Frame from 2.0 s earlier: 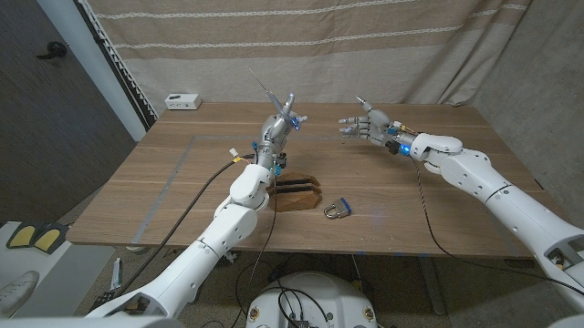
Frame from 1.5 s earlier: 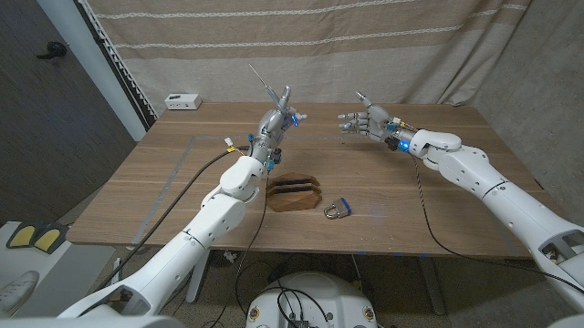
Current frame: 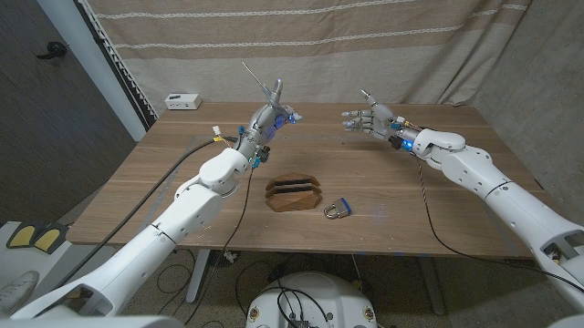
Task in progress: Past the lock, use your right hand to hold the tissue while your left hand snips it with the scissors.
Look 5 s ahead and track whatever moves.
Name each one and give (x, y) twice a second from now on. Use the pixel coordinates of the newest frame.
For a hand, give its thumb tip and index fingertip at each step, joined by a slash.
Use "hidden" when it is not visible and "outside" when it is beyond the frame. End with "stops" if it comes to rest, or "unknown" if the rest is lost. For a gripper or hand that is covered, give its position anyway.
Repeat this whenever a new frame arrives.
scissors with blue-grey handles: (271, 99) (271, 99) (271, 98) (271, 97) (272, 99) (277, 102) (281, 105) (287, 109) (289, 111) stops
left robot hand: (279, 79)/(301, 118) (280, 80)/(301, 118) (280, 79)/(300, 118) (281, 79)/(293, 121) (284, 81)/(293, 124) (289, 84)/(295, 127) (295, 87)/(297, 130) (301, 90)/(304, 135) (303, 91)/(305, 136) stops
right robot hand: (361, 90)/(342, 114) (363, 90)/(344, 114) (364, 89)/(345, 113) (366, 89)/(346, 112) (367, 88)/(348, 111) (369, 86)/(350, 109) (370, 85)/(352, 108) (367, 91)/(355, 109) (367, 100)/(365, 113) (368, 111)/(376, 118) (376, 119)/(385, 122)

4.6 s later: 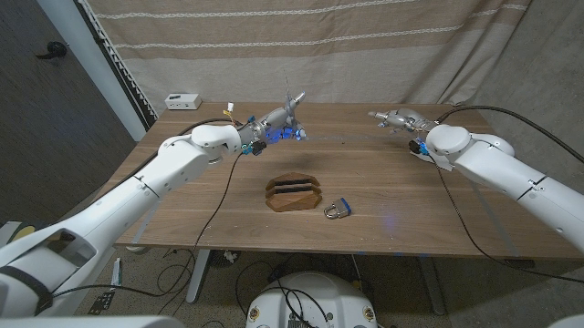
right robot hand: (369, 113)/(378, 118) (377, 120)/(387, 123) (388, 127)/(397, 128) (395, 132)/(404, 132) (401, 136)/(410, 135) (407, 140)/(415, 138) (410, 144)/(417, 141) (411, 148)/(417, 143) (411, 152)/(417, 145) (409, 155)/(415, 148) (408, 158)/(413, 149)

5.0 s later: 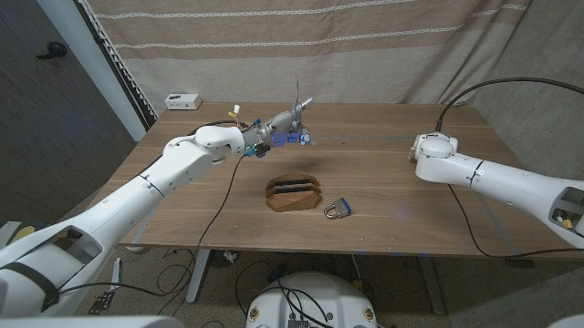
white tissue: (433, 152) (433, 152) (433, 151) (432, 151) (432, 151) (431, 151) (430, 151) (429, 151) (427, 151) (424, 148) (421, 136)
right robot hand: (408, 158)/(413, 149) (410, 157)/(413, 150) (408, 156)/(412, 150) (407, 156)/(412, 151) (406, 156)/(412, 151) (406, 158)/(412, 152) (406, 158)/(412, 152) (408, 156)/(413, 152) (409, 156)/(413, 152) (409, 153)/(413, 148) (410, 142)/(413, 136)

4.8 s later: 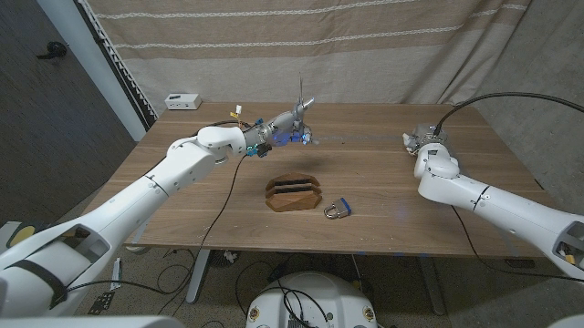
scissors with blue-grey handles: (301, 113) (303, 114) (305, 116) (310, 116) (315, 117) (318, 118) (319, 118) (320, 118) (324, 118) (327, 118) (331, 117)
white tissue: (422, 144) (421, 123) (418, 114) (415, 110) (413, 106) (409, 103) (404, 101) (397, 98) (391, 92) (385, 89) (380, 90)
left robot hand: (314, 98)/(318, 142) (317, 99)/(320, 143) (318, 103)/(322, 145) (323, 103)/(327, 146) (328, 104)/(331, 148) (331, 104)/(334, 149) (331, 104)/(335, 149) (333, 105)/(335, 150) (336, 106)/(338, 152) (339, 106)/(341, 153) (341, 104)/(347, 152)
right robot hand: (409, 150)/(412, 145) (411, 130)/(414, 124) (410, 119)/(412, 113) (409, 115)/(411, 108) (408, 110)/(410, 104) (407, 107)/(407, 101) (405, 105)/(403, 99) (402, 103)/(399, 97) (398, 97)/(395, 91) (395, 94)/(390, 90) (391, 96)/(386, 91)

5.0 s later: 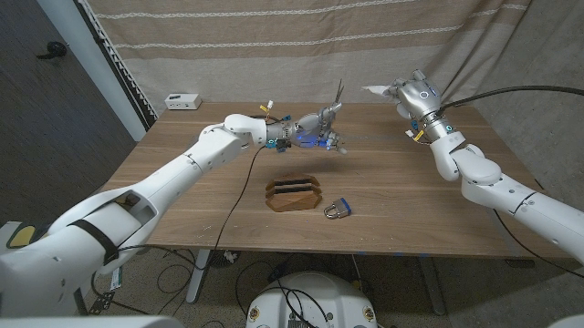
scissors with blue-grey handles: (331, 117) (335, 118) (338, 120) (341, 122) (343, 122) stops
white tissue: (380, 90) (374, 90) (370, 89) (369, 88) (368, 88) (367, 89) stops
left robot hand: (341, 104)/(347, 152) (344, 106)/(348, 154) (347, 107)/(351, 157) (350, 108)/(353, 159) (352, 109)/(354, 160) stops
right robot hand: (391, 96)/(386, 91) (387, 95)/(381, 90) (384, 93)/(378, 89) (382, 93)/(376, 88) (382, 93)/(375, 88) stops

